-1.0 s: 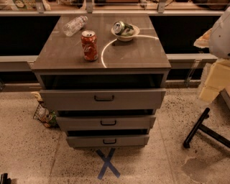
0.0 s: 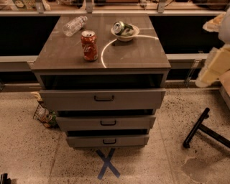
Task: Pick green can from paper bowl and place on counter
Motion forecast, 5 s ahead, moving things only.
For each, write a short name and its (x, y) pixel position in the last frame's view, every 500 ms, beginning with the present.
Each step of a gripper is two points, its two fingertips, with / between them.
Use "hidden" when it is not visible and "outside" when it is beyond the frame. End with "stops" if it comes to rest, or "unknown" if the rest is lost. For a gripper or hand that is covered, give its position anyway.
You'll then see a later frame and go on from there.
robot gripper: (198, 84)/(203, 27) (185, 55)/(198, 5) (166, 28)/(178, 0) (158, 29)/(169, 0) (150, 30)/(160, 0) (147, 36)/(161, 0) (143, 38)/(158, 0) (139, 32)/(153, 0) (135, 28)/(144, 0) (131, 27)/(140, 0) (128, 32)/(137, 0)

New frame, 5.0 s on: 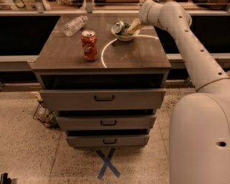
green can: (123, 29) (122, 28) (118, 30) (115, 29) (111, 32) (111, 37) (110, 37) (112, 39) (118, 41) (133, 46) (145, 50)
white paper bowl: (125, 32) (126, 32) (123, 31) (121, 31) (118, 30) (116, 29) (118, 30) (120, 29) (121, 29) stops
robot gripper: (128, 32)/(137, 0) (123, 36)/(132, 0) (118, 39)/(125, 0) (116, 37)/(121, 3) (116, 38)/(120, 4) (116, 38)/(119, 7) (117, 39)/(120, 5) (119, 37)/(124, 3) (123, 35)/(131, 0) (129, 25)/(136, 0) (137, 18)/(146, 0)

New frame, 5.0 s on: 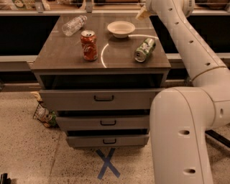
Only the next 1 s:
green can: (145, 50) (148, 50) (141, 48)
robot gripper: (137, 18)/(146, 0) (144, 20)/(154, 0) (141, 17)/(158, 0)

